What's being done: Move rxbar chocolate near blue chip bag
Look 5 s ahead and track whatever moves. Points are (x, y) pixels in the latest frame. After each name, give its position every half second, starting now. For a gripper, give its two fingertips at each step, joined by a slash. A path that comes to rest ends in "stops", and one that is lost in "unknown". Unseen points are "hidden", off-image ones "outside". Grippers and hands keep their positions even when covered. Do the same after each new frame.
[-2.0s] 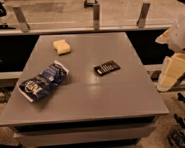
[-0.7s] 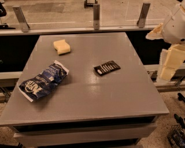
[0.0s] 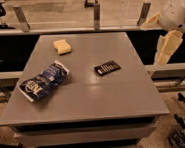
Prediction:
robot gripper with yellow fingers: (140, 28)/(158, 65) (128, 30)/(151, 71) (121, 39)/(152, 82) (116, 51)/(153, 92) (113, 56)/(152, 96) (110, 58)/(151, 97) (101, 64)/(145, 98) (92, 64)/(138, 93) (89, 62)/(132, 89) (88, 58)/(127, 85) (88, 55)/(122, 80)

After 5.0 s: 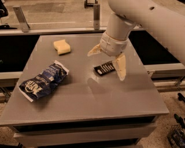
black RXBAR chocolate bar: (107, 68) (107, 68) (107, 68) (107, 68) (106, 67) (104, 65) (102, 63) (96, 59) (90, 58) (81, 62) (73, 68)
robot gripper with yellow fingers: (88, 55)/(122, 80) (94, 55)/(124, 81) (98, 57)/(125, 82) (100, 63)/(121, 82) (99, 64)/(116, 78) (97, 62)/(110, 74) (95, 61)/(105, 69) (89, 57)/(100, 66) (84, 56)/(95, 64) (74, 60)/(88, 68) (65, 67)/(80, 75)

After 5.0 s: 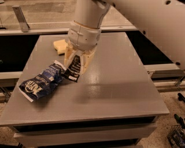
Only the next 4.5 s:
black RXBAR chocolate bar: (73, 68) (69, 75) (63, 78) (60, 80) (61, 81) (68, 84) (78, 95) stops
robot gripper with yellow fingers: (65, 67)/(80, 75) (61, 75)/(76, 81) (55, 78)/(71, 85) (52, 80)/(68, 86) (53, 80)/(69, 87) (59, 82)/(75, 88) (50, 74)/(90, 86) (45, 66)/(94, 85) (52, 59)/(101, 82) (62, 54)/(107, 79)

